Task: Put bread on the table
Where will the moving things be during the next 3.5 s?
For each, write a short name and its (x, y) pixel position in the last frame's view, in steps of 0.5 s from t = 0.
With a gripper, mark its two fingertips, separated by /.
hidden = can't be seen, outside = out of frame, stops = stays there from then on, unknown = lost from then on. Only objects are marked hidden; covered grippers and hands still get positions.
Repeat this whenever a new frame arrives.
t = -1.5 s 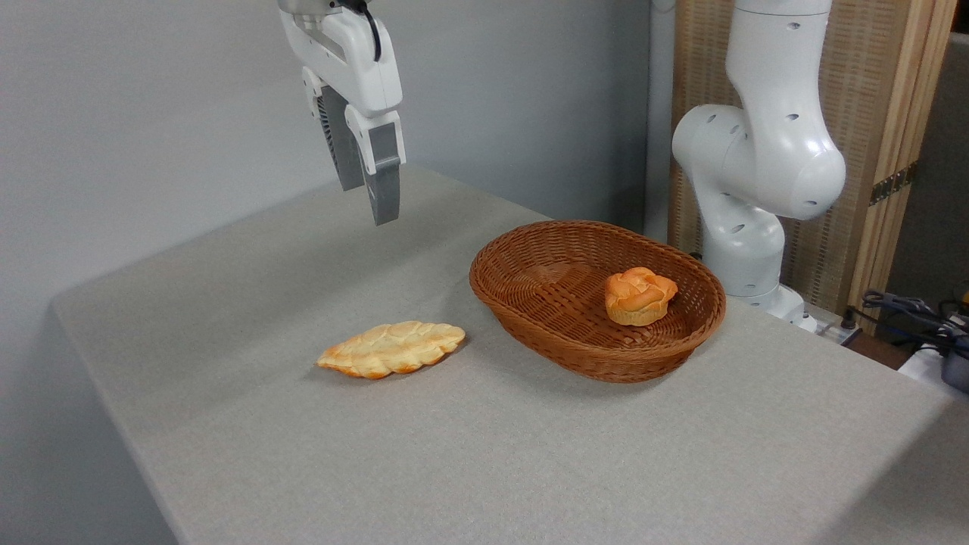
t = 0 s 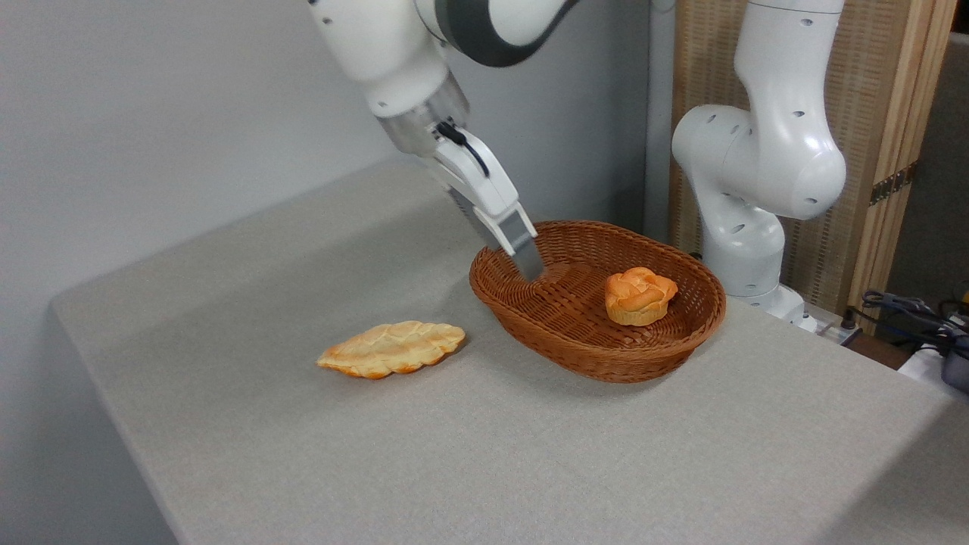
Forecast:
round orange-topped bread roll: (639, 297) (639, 297) (639, 297) (639, 296) (623, 290) (543, 261) (452, 329) (437, 348)
robot gripper: (535, 274)/(510, 247) (599, 297)/(585, 257) (635, 311)/(619, 267) (638, 311)/(626, 274) (615, 295)/(613, 275) (538, 264)/(534, 248) (446, 331)/(443, 314) (428, 370)/(420, 333)

